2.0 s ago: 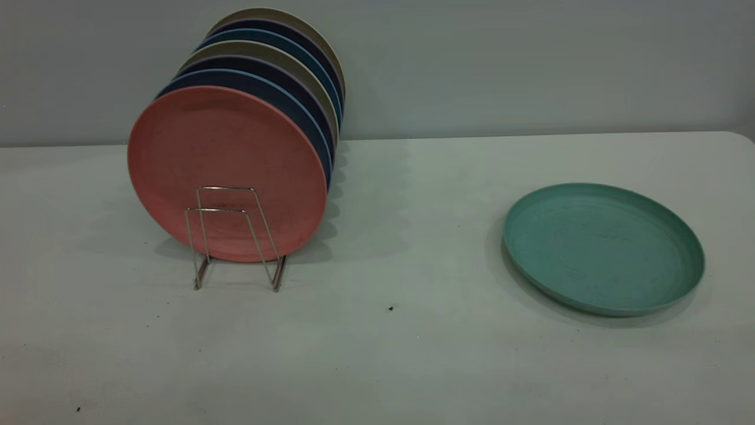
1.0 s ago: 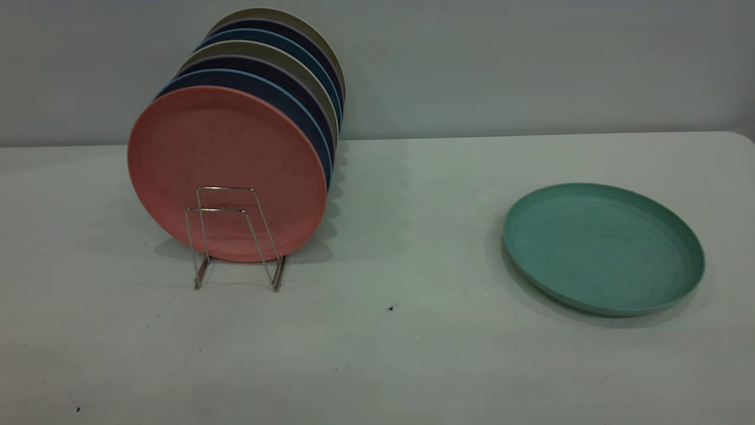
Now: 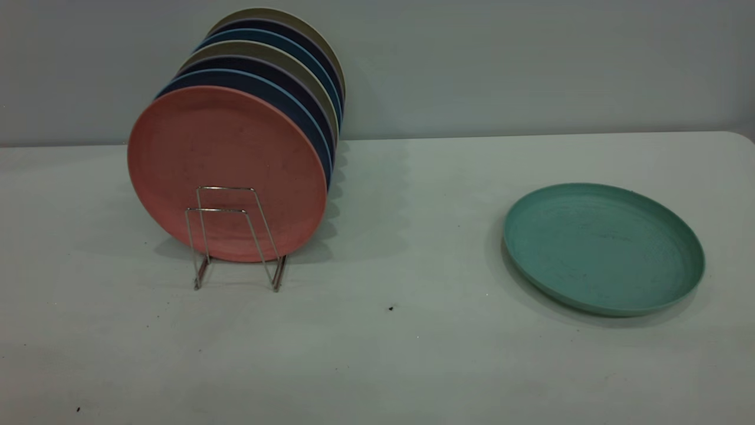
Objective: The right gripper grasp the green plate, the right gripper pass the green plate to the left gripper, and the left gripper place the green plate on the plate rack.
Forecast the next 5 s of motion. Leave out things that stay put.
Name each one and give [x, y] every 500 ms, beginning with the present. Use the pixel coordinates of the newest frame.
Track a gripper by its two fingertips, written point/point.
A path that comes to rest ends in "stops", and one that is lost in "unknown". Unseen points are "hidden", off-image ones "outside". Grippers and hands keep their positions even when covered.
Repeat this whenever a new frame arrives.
green plate: [604, 249] [604, 249] [604, 249] [604, 249] [604, 249] [604, 249] [602, 248] [578, 241] [554, 233] [470, 243] [341, 260]
robot's left gripper: outside outside outside outside outside outside outside outside [16, 156]/[53, 132] [125, 189]/[153, 161] [138, 206]/[166, 178]
robot's right gripper: outside outside outside [730, 113]/outside [737, 205]/outside [707, 259]/[731, 275] [679, 270]/[701, 286] [671, 277]/[672, 278] [690, 229]/[690, 230] [557, 206]/[558, 206] [448, 214]/[448, 214]

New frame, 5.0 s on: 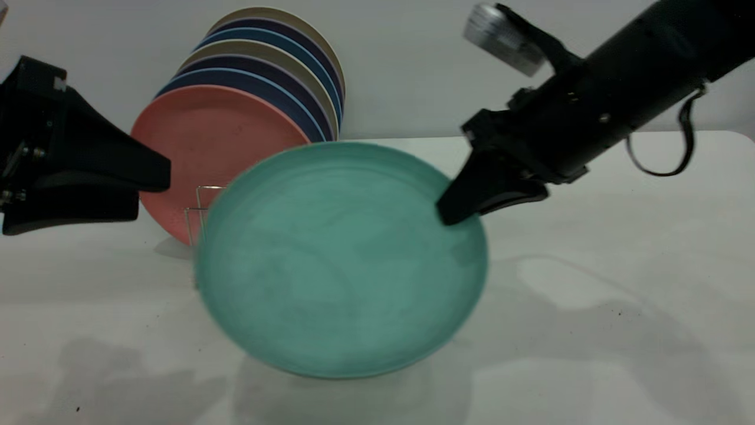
green plate: [341, 260] [244, 204] [202, 164] [161, 124] [136, 72] [151, 90] [157, 95] [156, 90] [155, 85] [157, 92] [181, 122]
robot's left gripper: [138, 206]/[166, 178] [139, 202]/[166, 175] [134, 183]/[139, 181] [117, 91]/[118, 97] outside [130, 11]/[131, 18] [131, 28]/[132, 35] [129, 19]/[129, 27] [138, 3]/[138, 10] [144, 16]/[144, 23] [168, 47]/[167, 54]
robot's right gripper: [448, 214]/[448, 214] [375, 176]/[376, 177] [383, 161]/[404, 173] [510, 170]/[545, 186] [562, 168]/[592, 180] [565, 173]/[595, 183] [567, 177]/[598, 187] stops

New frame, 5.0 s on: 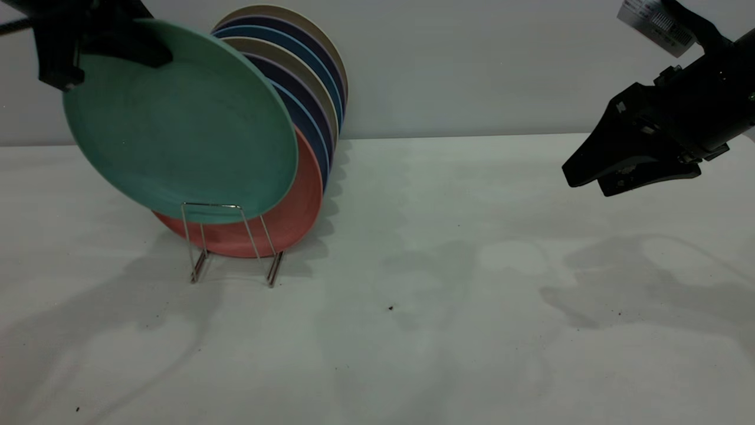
green plate: [181, 122] [188, 155] [215, 189] stops
robot's left gripper: [168, 47]/[167, 54] [179, 86]/[179, 93] [183, 79]/[181, 112] outside outside outside outside outside outside outside outside
robot's right gripper: [569, 179]/[599, 188] [569, 180]/[600, 189] [570, 180]/[600, 188] [572, 179]/[603, 188] [666, 140]/[714, 128] outside outside outside outside outside outside

